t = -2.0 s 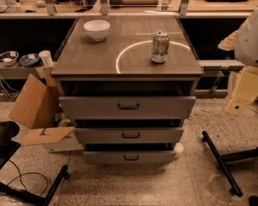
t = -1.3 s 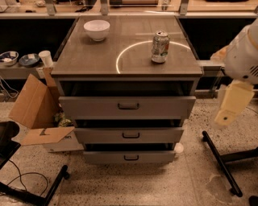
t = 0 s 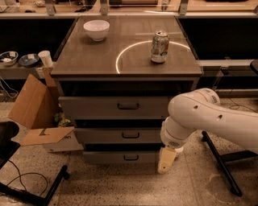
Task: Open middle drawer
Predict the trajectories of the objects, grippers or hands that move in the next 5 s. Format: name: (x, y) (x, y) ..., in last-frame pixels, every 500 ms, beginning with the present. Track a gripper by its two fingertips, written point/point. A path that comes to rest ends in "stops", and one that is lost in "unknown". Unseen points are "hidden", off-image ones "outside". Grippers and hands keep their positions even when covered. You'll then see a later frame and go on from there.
gray drawer with black handle: (129, 132) (129, 132) (129, 132) (129, 132) (129, 132) (129, 132) (129, 132) (129, 133) (129, 135) (129, 138) (129, 139)
gripper: (162, 172)/(164, 124) (160, 171)/(162, 124) (158, 167)/(160, 126) (155, 167)/(157, 128) (153, 167)/(154, 131) (150, 162)/(152, 129) (147, 155)/(150, 126) (148, 148)/(151, 126) (150, 142)/(151, 131) (150, 144)/(151, 138) (150, 146)/(151, 139)

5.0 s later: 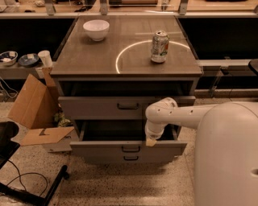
gripper: (150, 146)/(151, 139) (149, 146)/(151, 139) (148, 153)/(150, 131) (148, 157)/(151, 129) (150, 163)/(152, 133) (153, 170)/(154, 140) (155, 177)/(156, 147) (153, 172)/(154, 152) (152, 167)/(152, 157) (151, 169)/(152, 147) (152, 172)/(153, 140)

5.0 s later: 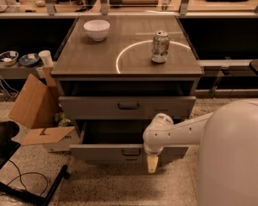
gray drawer with black handle: (129, 141) (129, 141) (129, 142) (129, 145) (129, 151) (129, 152) (129, 152) (129, 153) stops
gripper: (152, 172)/(153, 140) (151, 171)/(152, 138) (153, 172)/(154, 141) (155, 174)/(156, 151) (158, 175)/(159, 164) (158, 178)/(159, 166) (159, 178)/(160, 167) (159, 179)/(160, 169) (159, 180)/(160, 170) (159, 181)/(160, 171) (160, 183)/(160, 173)

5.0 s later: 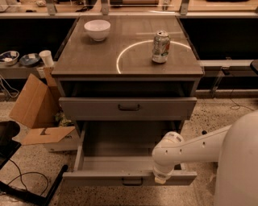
gray drawer with black handle: (130, 155) (130, 156) (130, 158) (130, 159) (130, 160) (129, 161) (129, 163) stops
gripper: (160, 183)/(160, 173) (160, 186)/(161, 175) (161, 188)/(162, 178) (162, 190)/(163, 180) (162, 192)/(163, 182) (163, 194)/(164, 184) (164, 198)/(165, 188) (164, 200)/(165, 190) (165, 201)/(166, 191) (165, 202)/(166, 190) (164, 204)/(166, 188)

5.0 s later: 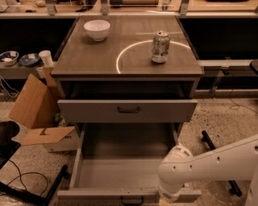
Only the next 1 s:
gripper: (164, 204)/(166, 188) (157, 204)/(159, 174) (152, 204)/(154, 161)

